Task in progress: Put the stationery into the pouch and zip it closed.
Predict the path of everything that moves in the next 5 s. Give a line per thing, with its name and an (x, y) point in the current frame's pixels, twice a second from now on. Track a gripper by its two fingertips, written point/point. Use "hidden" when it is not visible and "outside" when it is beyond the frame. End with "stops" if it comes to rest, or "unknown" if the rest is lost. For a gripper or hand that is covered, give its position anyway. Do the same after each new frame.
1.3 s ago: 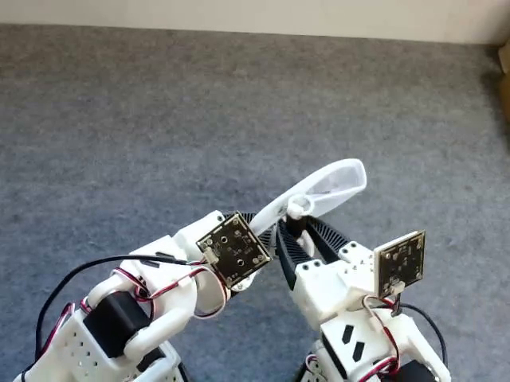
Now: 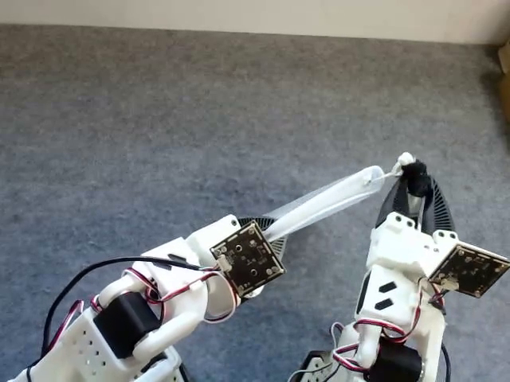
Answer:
translucent zipper pouch: (319, 205) (310, 201) (276, 181) (216, 159) (193, 164) (187, 174) (175, 203) (165, 225) stops
green and white glue stick: hidden hidden hidden (222, 176) (200, 175) (194, 185) (179, 211) (167, 232) (167, 234) (167, 234) hidden
mint and cream pen: hidden hidden hidden (238, 183) (221, 180) (216, 186) (205, 202) (196, 215) stops
blue pen: hidden hidden hidden (230, 193) (214, 192) (211, 198) (203, 215) (198, 228) stops
left gripper: (280, 220)/(285, 227) (268, 217)/(274, 223) (235, 196)/(242, 201) (175, 168)/(185, 172) (138, 168)/(164, 176) (128, 176)/(175, 188) (123, 194)/(172, 204) (118, 209)/(164, 216) (116, 212)/(138, 213) (140, 209)/(148, 213) (150, 222)/(155, 225)
right gripper: (406, 172)/(426, 173) (420, 194)/(451, 203) (404, 206)/(449, 219) (361, 203)/(413, 216) (350, 202)/(399, 213) (350, 202)/(398, 213) (350, 202)/(398, 213) (350, 202)/(391, 212) (349, 202)/(356, 204) (338, 227)/(344, 226) (330, 250)/(336, 248)

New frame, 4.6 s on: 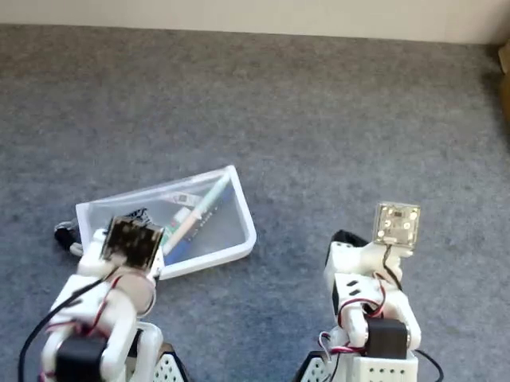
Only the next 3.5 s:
left gripper: (145, 208)/(150, 213) (152, 226)/(156, 228) (139, 232)/(144, 233) (116, 236)/(122, 236) stops
right gripper: (336, 232)/(342, 231) (329, 254)/(335, 253) (328, 259)/(333, 257) stops

